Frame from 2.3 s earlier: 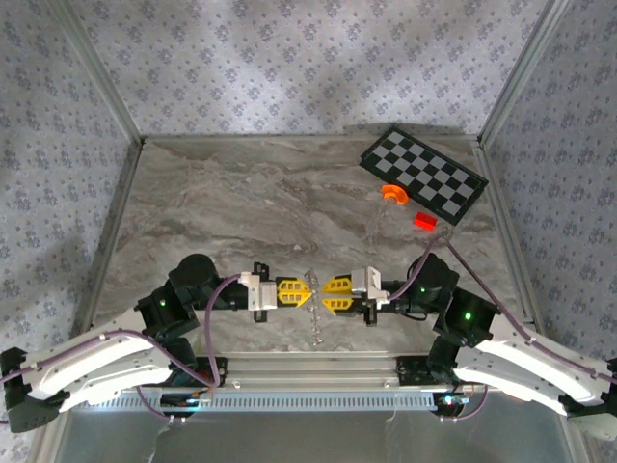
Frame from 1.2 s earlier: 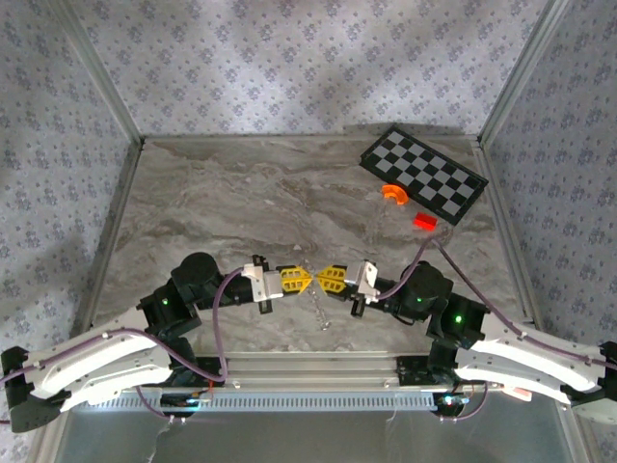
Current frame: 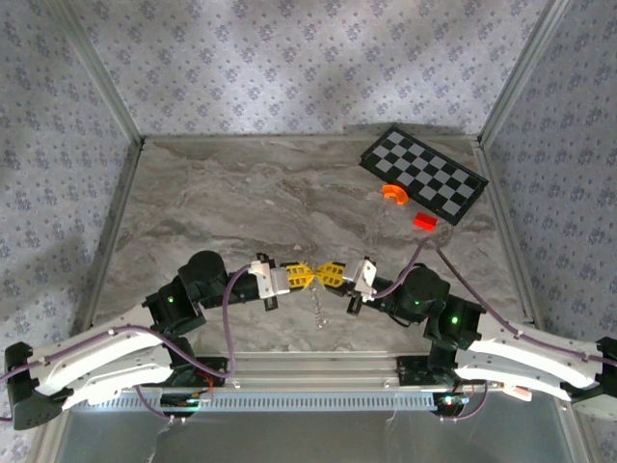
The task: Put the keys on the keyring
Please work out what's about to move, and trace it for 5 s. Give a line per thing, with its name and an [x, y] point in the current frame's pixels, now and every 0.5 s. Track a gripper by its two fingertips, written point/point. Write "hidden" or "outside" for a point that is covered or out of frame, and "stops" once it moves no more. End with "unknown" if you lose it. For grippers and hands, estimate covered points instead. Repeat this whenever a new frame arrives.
metal keyring plate with small rings: [315, 293] [311, 288] [308, 290] [309, 306] [304, 305] [303, 298] [306, 292] [304, 289] [288, 277] [275, 279] [274, 287]
robot's left gripper: [313, 273]/[313, 273] [313, 274]/[313, 274] [305, 275]/[305, 275] [303, 285]/[303, 285] [303, 288]/[303, 288] [300, 281]/[300, 281] [301, 270]/[301, 270] [302, 267]/[302, 267] [284, 264]/[284, 264] [268, 263]/[268, 263] [260, 267]/[260, 267]
robot's right gripper: [317, 271]/[318, 270] [317, 279]/[325, 261] [334, 283]/[342, 259] [331, 286]/[332, 276] [317, 296]/[318, 278] [317, 289]/[319, 269] [319, 296]/[323, 271] [318, 277]/[329, 252] [307, 230]/[330, 211] [279, 213]/[301, 199] [252, 233]/[266, 217]

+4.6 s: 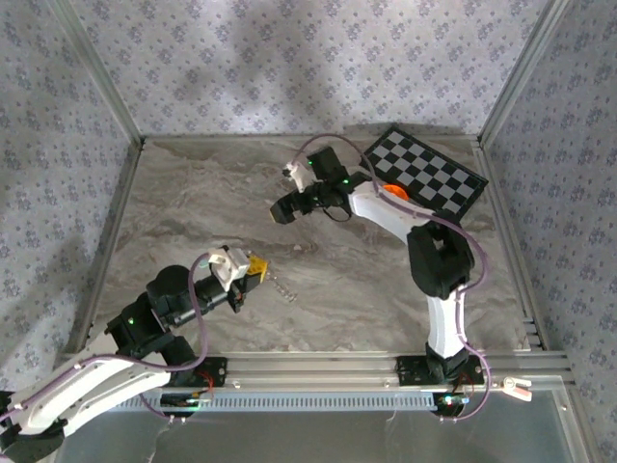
metal keyring plate with small rings: [273, 280] [275, 289] [261, 303] [256, 304] [262, 310] [258, 307] [261, 310] [261, 310] [258, 311] [260, 304] [270, 303]
key with green tag: [208, 261] hidden [208, 261] [208, 261] [208, 261] [208, 261] [209, 262] [212, 264] [220, 267] [251, 269] [303, 278]
robot's left gripper: [266, 263]/[266, 263] [258, 268]/[258, 268] [253, 280]/[253, 280] [255, 287]/[255, 287] [254, 288]/[254, 288] [252, 288]/[252, 288] [252, 289]/[252, 289] [252, 289]/[252, 289] [251, 289]/[251, 289] [251, 288]/[251, 288] [265, 284]/[265, 284]
robot's right gripper: [273, 214]/[294, 200] [249, 236]/[263, 220] [230, 243]/[240, 229] [214, 251]/[223, 238] [212, 252]/[219, 242] [211, 260]/[216, 250] [210, 262]/[213, 255] [212, 260]/[214, 256] [218, 259]/[219, 259] [253, 257]/[254, 257] [307, 268]/[307, 268]

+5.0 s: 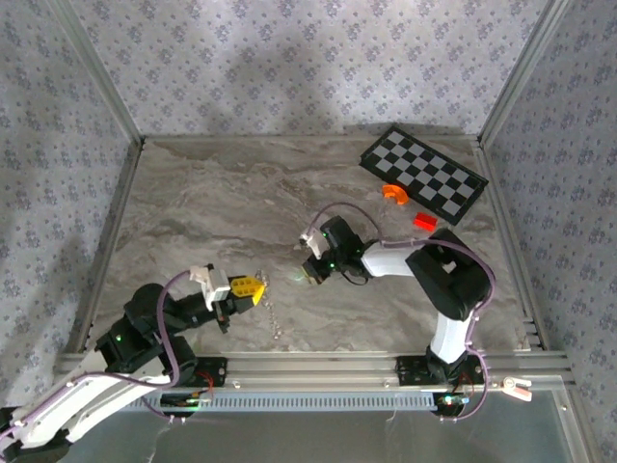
metal keyring plate with small rings: [269, 304] [279, 296] [283, 295] [285, 300] [284, 302] stops
key with green tag: [302, 278] [320, 286] stops
robot's left gripper: [264, 284]/[264, 284] [275, 278]/[275, 278] [275, 278]/[275, 278] [278, 282]/[278, 282] [279, 282]/[279, 282] [278, 282]/[278, 282] [277, 282]/[277, 282] [277, 282]/[277, 282] [277, 281]/[277, 281] stops
robot's right gripper: [305, 267]/[305, 267] [324, 276]/[325, 276] [329, 276]/[341, 268] [332, 283]/[347, 273] [329, 285]/[340, 278] [329, 284]/[335, 279] [328, 285]/[333, 280] stops

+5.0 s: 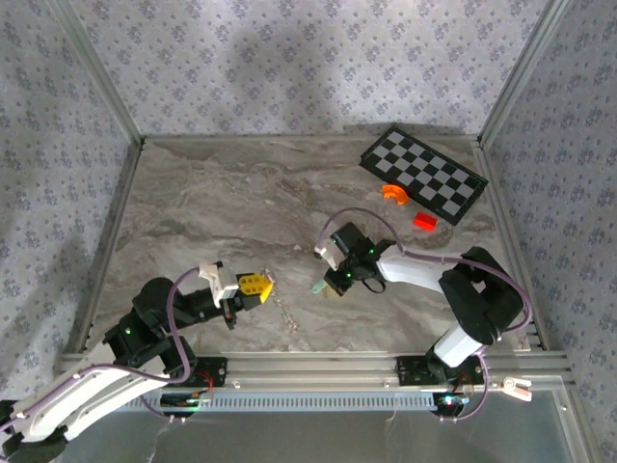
metal keyring plate with small rings: [280, 300] [279, 297] [282, 299] [285, 299] [288, 299] [289, 299] [290, 305] [291, 308] [294, 306] stops
key with green tag: [321, 287] [321, 282] [320, 274] [321, 272] [320, 273] [319, 274] [316, 282] [311, 292] [309, 293] stops
robot's left gripper: [272, 282]/[272, 282] [272, 278]/[272, 278] [276, 278]/[276, 278] [281, 280]/[281, 280] [283, 280]/[283, 280] [285, 279]/[285, 279] [286, 286]/[286, 286] [290, 286]/[290, 286] stops
robot's right gripper: [329, 281]/[329, 281] [325, 276]/[325, 276] [323, 265]/[323, 265] [326, 263]/[326, 263] [323, 268]/[323, 268] [323, 264]/[323, 264] [320, 276]/[320, 276] [312, 285]/[312, 284] [311, 283]/[311, 282] [310, 286]/[310, 285] [308, 288]/[308, 288]

